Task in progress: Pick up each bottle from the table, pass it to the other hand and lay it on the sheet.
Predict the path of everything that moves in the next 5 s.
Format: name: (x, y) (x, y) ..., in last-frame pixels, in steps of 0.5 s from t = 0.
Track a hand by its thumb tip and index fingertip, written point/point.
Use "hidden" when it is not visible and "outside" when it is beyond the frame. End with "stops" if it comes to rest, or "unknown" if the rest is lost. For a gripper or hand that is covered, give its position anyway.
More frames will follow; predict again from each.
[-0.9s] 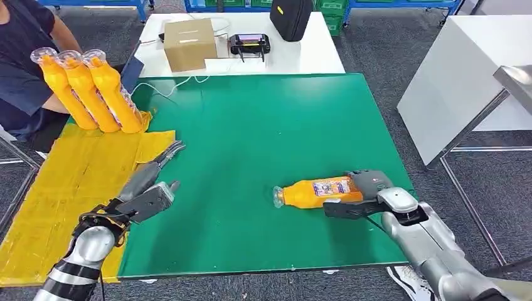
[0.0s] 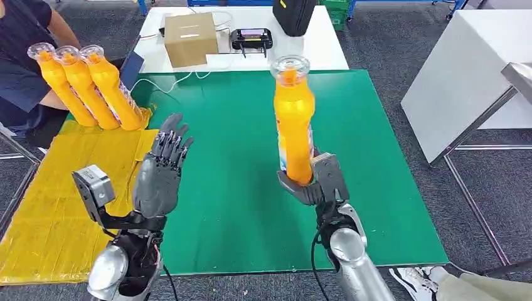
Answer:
orange juice bottle: (294, 126) (255, 139) (216, 152) (219, 163) (233, 173) (236, 177) (237, 180) (222, 168) (164, 139) (101, 165) (94, 183)
left robot hand: (182, 153)/(177, 116) (204, 162)/(188, 112) (226, 170)/(200, 108) (241, 183)/(214, 125) (253, 196)/(229, 148) (255, 200)/(229, 154) (250, 203)/(233, 156) (233, 192)/(220, 146) (178, 160)/(182, 124) (119, 178)/(124, 153) (110, 195)/(115, 168)
right robot hand: (280, 174)/(309, 150) (253, 179)/(274, 147) (225, 185)/(239, 144) (218, 191)/(233, 146) (216, 196)/(235, 149) (215, 200)/(243, 149) (217, 212)/(242, 161) (221, 217)/(240, 172) (229, 226)/(237, 183) (245, 228)/(256, 185) (250, 222)/(261, 179)

